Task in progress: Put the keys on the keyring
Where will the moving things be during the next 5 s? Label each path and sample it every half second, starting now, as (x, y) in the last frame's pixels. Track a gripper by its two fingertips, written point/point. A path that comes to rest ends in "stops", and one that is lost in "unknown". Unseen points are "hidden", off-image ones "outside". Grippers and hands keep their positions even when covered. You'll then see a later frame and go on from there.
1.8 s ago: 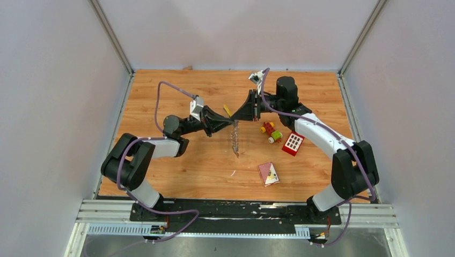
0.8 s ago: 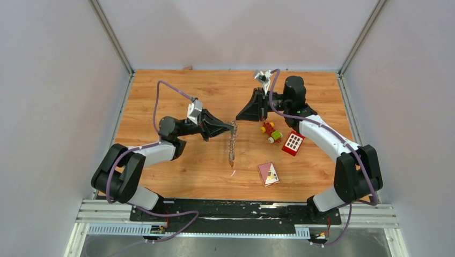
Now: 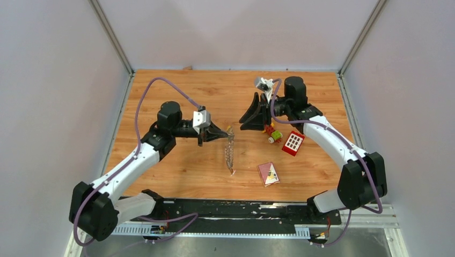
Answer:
large metal keyring disc: (230, 150) (226, 152) (224, 153) (226, 154) (226, 155) (224, 155) (224, 155) (225, 156) (224, 161) (223, 168) (223, 175)
yellow-tagged key: (229, 128) hidden hidden hidden hidden hidden hidden (225, 137) (226, 145) (228, 155) (230, 166)
red-tagged key: (232, 171) (225, 169) (222, 169) (228, 171) (229, 172) (225, 172) (225, 173) (225, 174) (220, 176) (213, 180) (205, 183)
robot's left gripper: (228, 136)/(228, 136) (224, 144)/(224, 144) (224, 138)/(224, 138) (224, 139)/(224, 139) (225, 140)/(225, 140) (224, 140)/(224, 140) (224, 140)/(224, 140) (224, 140)/(224, 140) (224, 154)/(224, 154) (223, 167)/(223, 167) (223, 168)/(223, 168)
robot's right gripper: (240, 127)/(239, 121) (230, 132)/(231, 126) (225, 135)/(226, 131) (224, 137)/(225, 134) (224, 137)/(224, 135) (224, 135)/(224, 135) (226, 133)/(226, 133) (229, 132)/(229, 131) (239, 146)/(238, 136) (237, 163)/(232, 152) (233, 170)/(228, 158)

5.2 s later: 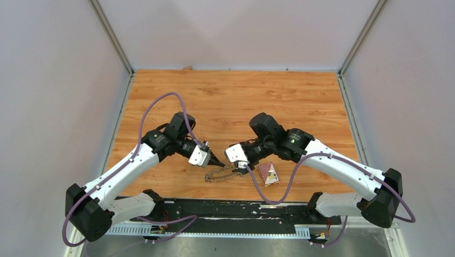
large metal keyring disc: (223, 174) (224, 176) (224, 177) (225, 172) (228, 165) (230, 163) (232, 163) (229, 165) (232, 168) stops
yellow-tagged key: (230, 166) hidden hidden hidden hidden hidden hidden hidden (223, 156) stops
red-tagged key: (207, 181) (213, 188) (217, 192) (220, 187) (221, 183) (229, 182) (234, 180) (224, 184) stops
robot's left gripper: (224, 167)/(224, 167) (226, 165)/(226, 165) (226, 163)/(226, 163) (228, 155)/(228, 155) (228, 151)/(228, 151) (231, 145)/(231, 145) (232, 144)/(232, 144) (233, 141)/(233, 141) (227, 139)/(227, 139) (212, 148)/(212, 157) (212, 159)/(211, 163)
robot's right gripper: (232, 171)/(227, 160) (229, 172)/(226, 166) (229, 167)/(229, 166) (230, 164)/(230, 164) (235, 157)/(235, 156) (236, 154)/(235, 144) (235, 148)/(235, 146) (237, 148)/(237, 147) (240, 150)/(240, 146) (243, 149)/(243, 142) (245, 147)/(246, 140)

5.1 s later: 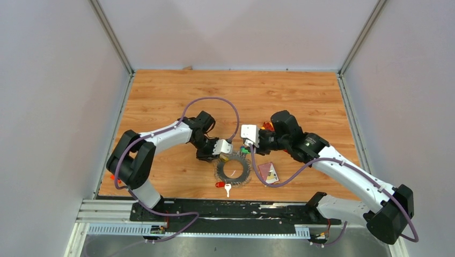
large metal keyring disc: (233, 169) (233, 169) (233, 169) (233, 169) (233, 169) (233, 169) (233, 169) (233, 169) (234, 167) (235, 161) (240, 153)
red-tagged key: (224, 187) (224, 187) (224, 186) (223, 185) (223, 185) (223, 185) (223, 185) (223, 185) (223, 185) (221, 179) (243, 173)
robot's left gripper: (212, 158)/(211, 163) (219, 152)/(217, 157) (222, 151)/(221, 155) (223, 143)/(223, 150) (220, 149)/(218, 156) (223, 151)/(222, 156) (223, 155)/(222, 158) (223, 156)/(223, 156) (222, 156)/(222, 156) (228, 146)/(228, 146) (235, 134)/(235, 134)

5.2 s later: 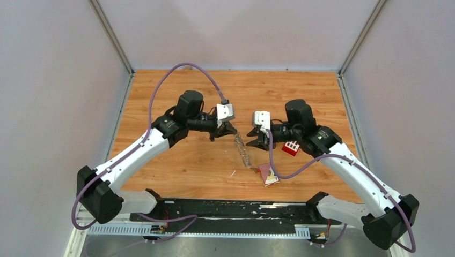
large metal keyring disc: (242, 150) (240, 151) (242, 152) (242, 151) (242, 152) (249, 154) (251, 156) (254, 159) (252, 160) stops
red-tagged key: (255, 170) (240, 170) (245, 170) (245, 169) (245, 169) (256, 173) (260, 173) (264, 175) (260, 177) (257, 179) (253, 181)
robot's left gripper: (237, 133)/(237, 133) (240, 139)/(240, 139) (241, 139)/(241, 139) (240, 139)/(240, 139) (240, 140)/(240, 140) (236, 141)/(236, 148) (238, 144)/(236, 155) (244, 148)/(242, 154) (245, 149)/(245, 152) (245, 148)/(245, 148) (245, 147)/(245, 147)
robot's right gripper: (246, 144)/(246, 136) (243, 142)/(243, 135) (241, 139)/(241, 137) (241, 140)/(241, 138) (241, 140)/(241, 140) (247, 144)/(247, 143) (249, 149)/(249, 148) stops

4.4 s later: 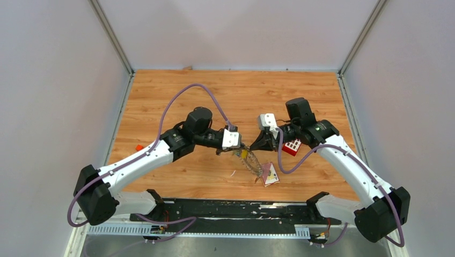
large metal keyring disc: (250, 161) (249, 162) (248, 159) (250, 161) (247, 158) (248, 158) (248, 157) (244, 157) stops
red-tagged key: (257, 179) (254, 181) (250, 182) (255, 183) (254, 179) (254, 176) (259, 174) (250, 176) (241, 177) stops
robot's left gripper: (245, 148)/(245, 148) (245, 148)/(245, 148) (243, 140)/(243, 144) (238, 139)/(238, 148) (243, 144)/(242, 151) (245, 146)/(245, 150) (246, 146)/(246, 146) (243, 145)/(243, 145) (242, 147)/(242, 147) (242, 144)/(242, 148) (237, 135)/(237, 143)

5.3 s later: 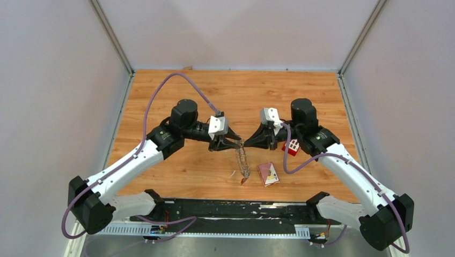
red-tagged key: (243, 180) (246, 181) (234, 175) (230, 178) (231, 177) (231, 178) (236, 180) (241, 181) stops
robot's left gripper: (241, 140)/(240, 147) (243, 144)/(243, 144) (240, 141)/(240, 141) (237, 147)/(237, 147) (239, 145)/(239, 145) (239, 145)/(239, 145) (236, 141)/(236, 149) (235, 146)/(234, 153) (239, 151)/(238, 158) (241, 150)/(240, 160) (244, 153)/(244, 158)

